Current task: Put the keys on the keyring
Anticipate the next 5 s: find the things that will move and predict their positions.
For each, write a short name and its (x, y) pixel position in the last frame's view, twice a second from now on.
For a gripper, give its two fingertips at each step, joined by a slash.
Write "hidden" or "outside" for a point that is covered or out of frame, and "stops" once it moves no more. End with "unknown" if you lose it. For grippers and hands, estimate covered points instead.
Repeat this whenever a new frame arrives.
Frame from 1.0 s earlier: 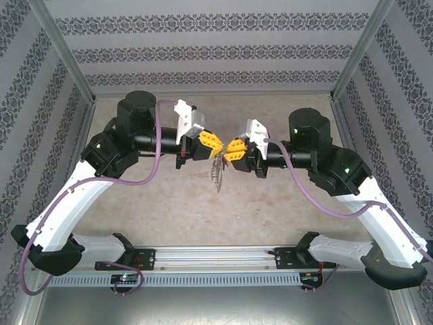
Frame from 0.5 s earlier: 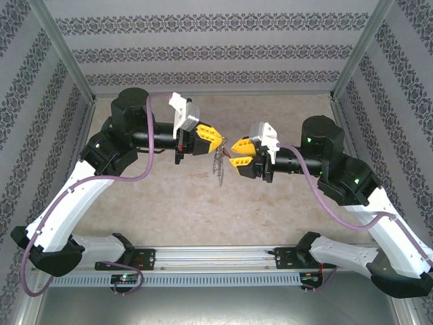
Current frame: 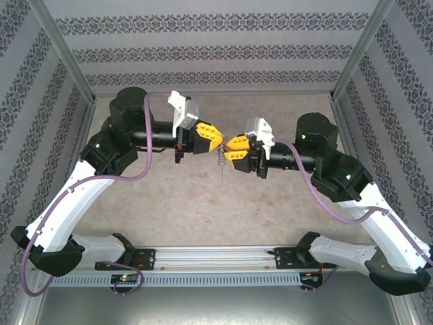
metal keyring plate with rings: (222, 159) (223, 160) (223, 160) (224, 160) (216, 161) (208, 162) (207, 170) (207, 177) stops
key with red tag: (226, 149) (226, 147) (226, 144) (226, 142) hidden hidden hidden hidden hidden (235, 186) (235, 186)
robot's left gripper: (222, 138)/(222, 138) (220, 138)/(220, 138) (219, 140)/(219, 140) (212, 145)/(214, 156) (189, 157)/(196, 165) (177, 161)/(191, 169) (175, 161)/(191, 169) (177, 156)/(194, 164) (175, 156)/(197, 166) (145, 153)/(170, 155) (127, 152)/(152, 151)
robot's right gripper: (224, 156)/(226, 148) (227, 149)/(227, 148) (228, 141)/(228, 140) (225, 140)/(226, 139) (219, 149)/(219, 148) (206, 150)/(206, 149) (205, 162)/(206, 161) (225, 175)/(225, 175) (228, 179)/(241, 171) (262, 162)/(286, 154) (282, 156)/(305, 157)

